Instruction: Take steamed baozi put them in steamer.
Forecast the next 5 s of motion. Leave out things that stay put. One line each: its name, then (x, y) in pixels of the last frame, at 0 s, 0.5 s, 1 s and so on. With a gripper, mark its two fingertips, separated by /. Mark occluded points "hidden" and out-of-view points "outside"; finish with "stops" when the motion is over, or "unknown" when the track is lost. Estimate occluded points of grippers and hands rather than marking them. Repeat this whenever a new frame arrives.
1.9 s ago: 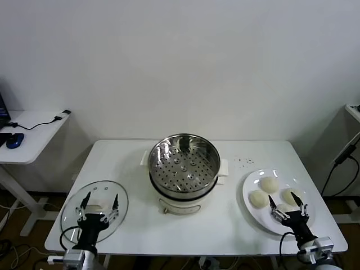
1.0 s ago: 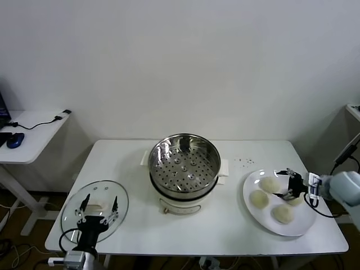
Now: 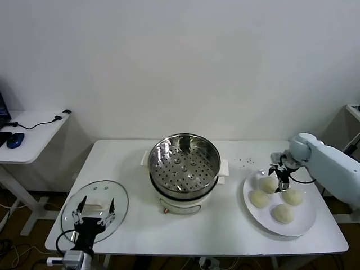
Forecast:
white baozi: (269, 184) (269, 184) (268, 180) (249, 141) (201, 125) (183, 145) (185, 149) (187, 152) stops
robot's left gripper: (85, 197)/(111, 199) (85, 198)/(111, 200) (85, 199)/(111, 201) (88, 201)/(114, 203) (90, 202)/(116, 205) (91, 200)/(117, 203) (91, 202)/(117, 205) (91, 200)/(117, 203) (91, 202)/(117, 205) (86, 207)/(113, 209) (85, 209)/(112, 211)
robot's right gripper: (271, 176)/(277, 193) (271, 179)/(275, 191) (267, 169)/(272, 181) (236, 126)/(247, 135) (189, 126)/(203, 129) (179, 143)/(193, 145) (182, 151)/(195, 153) (179, 146)/(198, 149) (196, 121)/(214, 133) (245, 144)/(253, 163) (259, 178)/(265, 198)

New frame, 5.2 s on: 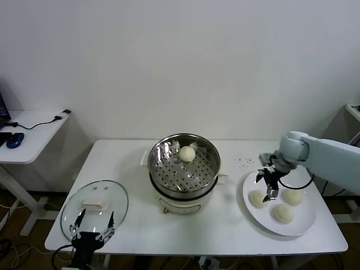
white baozi: (259, 199) (259, 199) (259, 199) (261, 185) (231, 162) (195, 137) (170, 157) (169, 167) stops
robot's left gripper: (84, 210)/(111, 212) (83, 213)/(110, 215) (82, 213)/(109, 215) (82, 214)/(109, 216) (87, 213)/(113, 215) (89, 213)/(115, 216) (86, 214)/(113, 217) (85, 216)/(112, 218) (84, 216)/(111, 218) (84, 216)/(111, 218) (82, 217)/(109, 219)
robot's right gripper: (259, 184)/(265, 203) (259, 188)/(263, 206) (260, 193)/(263, 205) (261, 179)/(263, 189) (236, 136)/(237, 146) (190, 133)/(190, 144) (171, 153)/(171, 164) (170, 159)/(171, 176) (178, 151)/(179, 169) (223, 147)/(228, 167) (267, 180)/(273, 201)

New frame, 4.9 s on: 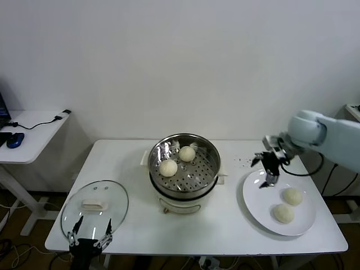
white baozi: (283, 213) (283, 213) (283, 213) (277, 202) (264, 177) (251, 151) (223, 162) (196, 174) (189, 181) (188, 184) (187, 183)
robot's left gripper: (82, 217)/(109, 219) (83, 218)/(110, 221) (81, 220)/(108, 222) (81, 219)/(108, 221) (82, 218)/(109, 220) (85, 218)/(111, 220) (89, 212)/(115, 215) (86, 213)/(113, 216) stops
robot's right gripper: (259, 172)/(265, 193) (287, 198)/(295, 220) (282, 201)/(289, 222) (281, 205)/(286, 220) (275, 195)/(281, 208) (240, 143)/(253, 151) (190, 144)/(205, 146) (183, 172)/(198, 171) (182, 185)/(196, 184) (179, 180)/(201, 179) (197, 142)/(218, 151)

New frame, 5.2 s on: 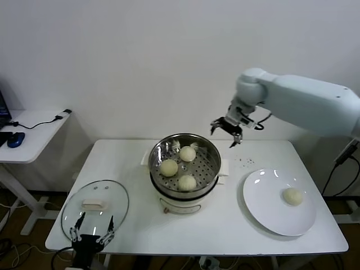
white baozi: (292, 196) (292, 196) (292, 196) (292, 196) (292, 195) (285, 190) (253, 165) (220, 140) (202, 149) (202, 162) (203, 167)
robot's left gripper: (84, 213)/(111, 216) (87, 212)/(114, 215) (86, 214)/(113, 217) (86, 215)/(113, 218) (86, 215)/(113, 218) (87, 215)/(114, 218) (93, 215)/(119, 218) (98, 215)/(123, 219) (98, 218)/(122, 222) (96, 216)/(121, 220) (95, 216)/(120, 219)
robot's right gripper: (218, 133)/(234, 148) (274, 154)/(281, 174) (298, 181)/(304, 201) (294, 185)/(299, 204) (292, 188)/(296, 203) (291, 187)/(294, 199) (263, 150)/(265, 161) (222, 130)/(222, 142) (203, 145)/(205, 157) (205, 158)/(206, 170) (205, 157)/(207, 175)

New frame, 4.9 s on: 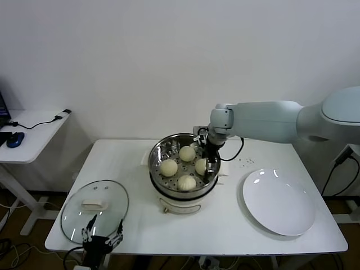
glass lid with white handle: (94, 212) (94, 212) (94, 212) (94, 212) (94, 212) (94, 212) (95, 212) (95, 211) (96, 210) (90, 204) (83, 196)
robot's left gripper: (96, 216)/(121, 219) (95, 214)/(120, 218) (92, 213)/(118, 216) (87, 208)/(113, 211) (76, 197)/(103, 203) (88, 191)/(100, 205) (94, 195)/(97, 209) (93, 188)/(94, 202) (91, 183)/(93, 195) (90, 186)/(91, 190) (85, 180)/(86, 181)
robot's right gripper: (206, 158)/(208, 175) (204, 152)/(205, 170) (208, 135)/(208, 155) (218, 121)/(209, 140) (229, 126)/(214, 140) (260, 146)/(241, 154) (274, 157)/(254, 162) (279, 161)/(259, 166) (280, 164)/(260, 169) stops

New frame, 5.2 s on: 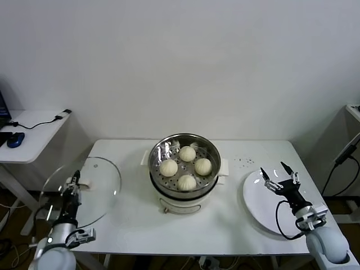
glass lid with white handle: (80, 193) (82, 171) (129, 156) (161, 157) (183, 159) (185, 162) stops
robot's left gripper: (79, 173)/(79, 174) (74, 148)/(75, 150) (117, 133)/(118, 135) (162, 132)/(162, 133) (178, 137)/(179, 138) (181, 140)/(181, 141) (181, 141)/(181, 143) (179, 141)/(179, 144) (175, 137)/(177, 150) (162, 138)/(168, 154) (114, 151)/(133, 164)
robot's right gripper: (282, 162)/(262, 168) (282, 160)/(262, 165) (285, 159)/(264, 164) (291, 161)/(270, 166) (293, 162)/(271, 166) (294, 162)/(272, 166) (294, 162)/(273, 166) (295, 162)/(273, 166) (295, 163)/(274, 166) (294, 163)/(273, 167) (292, 165)/(270, 169)

